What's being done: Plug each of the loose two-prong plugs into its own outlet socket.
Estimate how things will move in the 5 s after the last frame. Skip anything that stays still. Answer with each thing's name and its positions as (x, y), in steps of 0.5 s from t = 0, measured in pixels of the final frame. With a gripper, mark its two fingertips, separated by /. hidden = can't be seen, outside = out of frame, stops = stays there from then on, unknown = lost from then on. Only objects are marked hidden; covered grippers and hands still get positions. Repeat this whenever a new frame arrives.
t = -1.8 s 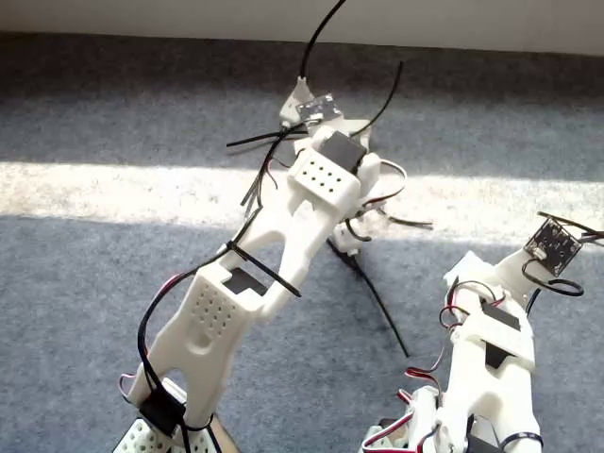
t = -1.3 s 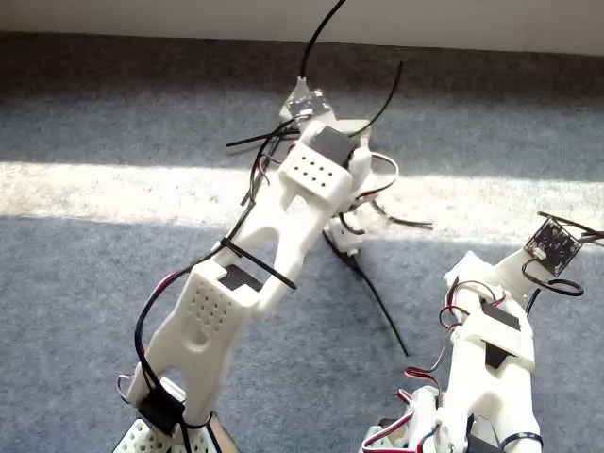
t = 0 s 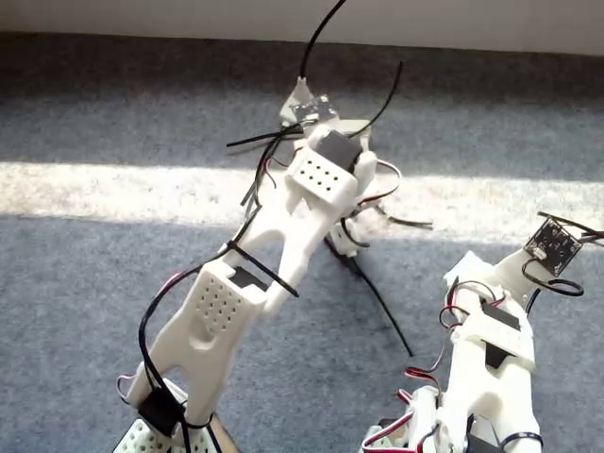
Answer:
white outlet socket with black cord: (342, 234) (343, 254) (343, 267) (341, 266) (335, 263) (330, 263) (321, 266) (313, 270) (311, 266) (313, 260) (314, 260)
left gripper: (349, 231)/(327, 236) (357, 241)/(330, 247) (361, 246)/(332, 253) (357, 245)/(329, 252) (349, 241)/(322, 248) (347, 241)/(318, 248) (340, 248)/(311, 252) (331, 255)/(304, 254) (323, 249)/(298, 245) (336, 237)/(303, 235) (305, 201)/(266, 210)
right gripper: (468, 275)/(481, 285) (473, 274)/(487, 284) (488, 276)/(499, 287) (500, 279)/(510, 291) (489, 279)/(500, 291) (489, 279)/(500, 291) (489, 279)/(500, 291) (489, 279)/(500, 291) (489, 279)/(500, 291) (487, 278)/(499, 290) (467, 273)/(481, 282)

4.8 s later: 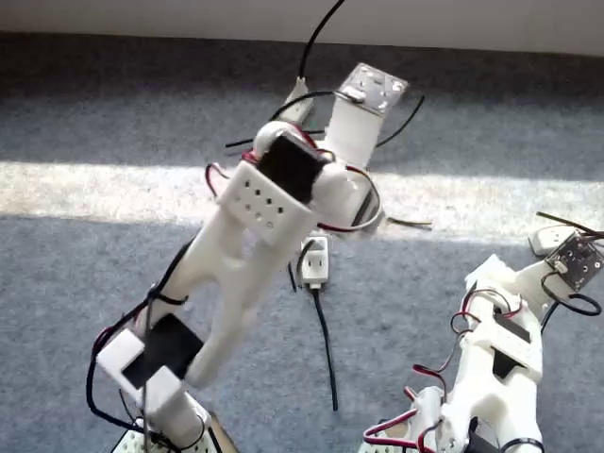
white outlet socket with black cord: (314, 260) (314, 260) (314, 260) (313, 261) (311, 261) (308, 261) (303, 262) (298, 262) stops
white two-prong plug with black cord: hidden hidden hidden (298, 240) (296, 240) (293, 239) (278, 246) (259, 258) stops
left gripper: (363, 229)/(316, 233) (241, 204)/(203, 214) (182, 238)/(142, 252) (173, 251)/(137, 270) (174, 251)/(138, 270) (175, 251)/(139, 270) (176, 251)/(140, 270) (167, 248)/(133, 272) (154, 245)/(122, 274) stops
right gripper: (485, 277)/(497, 288) (431, 261)/(447, 267) (369, 252)/(389, 252) (318, 259)/(337, 252) (296, 258)/(314, 245) (296, 257)/(312, 240) (296, 260)/(315, 236) (285, 272)/(304, 241) (266, 282)/(278, 247) (259, 279)/(269, 245) (254, 274)/(263, 243)

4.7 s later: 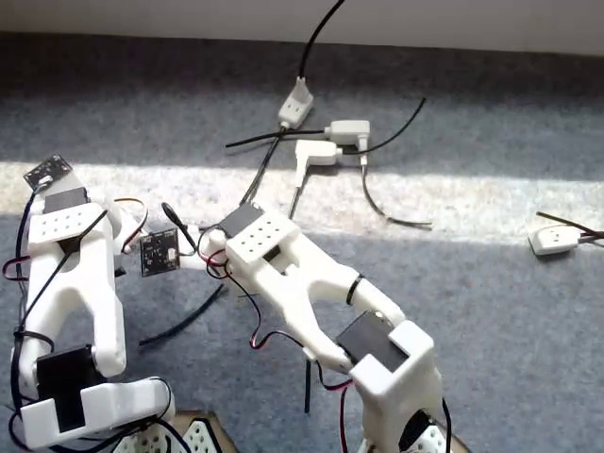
white outlet socket with black cord: (296, 262) (295, 263) (294, 264) (294, 266) (294, 267) (298, 274) (304, 265) (319, 229) (345, 255) (374, 262) (385, 279)
white two-prong plug with black cord: (257, 258) (255, 257) (255, 257) (255, 257) (255, 257) (259, 261) (277, 252) (298, 196) (343, 221) (383, 235) (398, 252)
right gripper: (257, 277)/(265, 244) (252, 272)/(261, 243) (252, 271)/(260, 243) (253, 270)/(260, 244) (254, 270)/(260, 245) (258, 273)/(262, 248) (276, 264)/(282, 240) (298, 210)/(311, 188) (328, 232)/(351, 217) (366, 238)/(392, 228) (383, 255)/(410, 247)

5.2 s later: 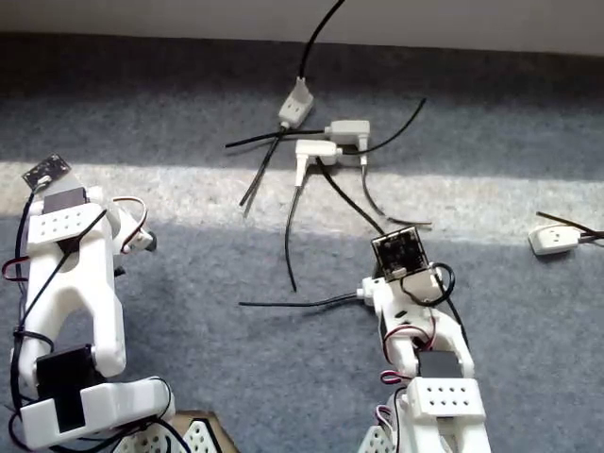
white outlet socket with black cord: (385, 291) (386, 291) (395, 293) stops
white two-prong plug with black cord: (399, 262) (400, 263) (418, 265) (420, 282) (420, 286) stops
right gripper: (382, 268)/(411, 259) (383, 269)/(412, 260) (402, 272)/(429, 263) (407, 289)/(440, 273) (407, 299)/(447, 274) (406, 307)/(454, 273) (405, 315)/(461, 273) (409, 316)/(446, 250) (409, 315)/(432, 244) (409, 307)/(421, 256) (410, 303)/(418, 273)

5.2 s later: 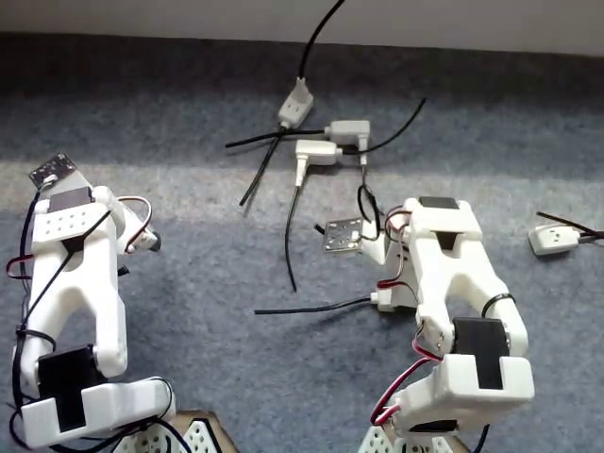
white outlet socket with black cord: (398, 296) (406, 220) (409, 156) (398, 141) (387, 127) stops
white two-prong plug with black cord: (417, 287) (424, 211) (428, 148) (417, 135) (405, 122) stops
white outlet socket with black cord: (554, 240) (554, 240) (554, 240) (554, 240) (554, 240) (554, 240) (554, 240) (554, 240) (538, 231) (499, 214) (452, 214)
black plug cord: (573, 223) (573, 223) (573, 223) (573, 223) (573, 223) hidden hidden hidden hidden hidden (569, 205)
right gripper: (410, 302)/(418, 277) (414, 228)/(428, 204) (416, 165)/(434, 143) (404, 149)/(425, 124) (392, 133)/(416, 106) (434, 157)/(460, 142) (490, 192)/(516, 193) (545, 226)/(573, 243) (525, 219)/(552, 238) (483, 206)/(512, 221) (435, 210)/(465, 222)

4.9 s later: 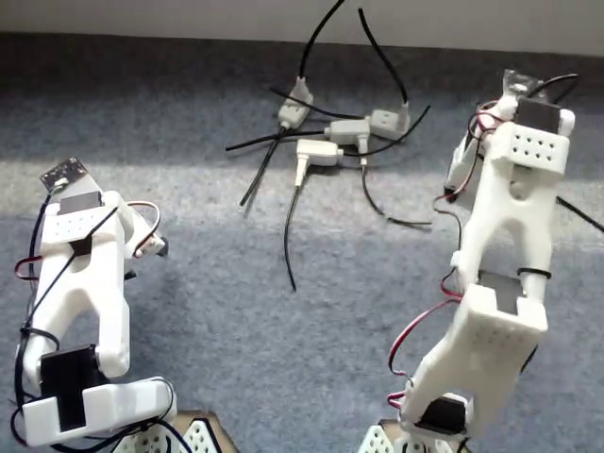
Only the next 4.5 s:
white outlet socket with black cord: (467, 200) (402, 271) (378, 308) (382, 294) (369, 290) (364, 288) stops
black plug cord: (569, 205) (569, 205) (569, 205) (569, 205) (569, 205) (569, 205) (569, 205) (569, 205) (569, 205) (575, 216)
right gripper: (450, 195)/(480, 208) (385, 270)/(415, 278) (365, 303)/(396, 304) (373, 282)/(404, 284) (360, 289)/(393, 292) (423, 264)/(455, 271) (556, 241)/(576, 259) outside outside outside

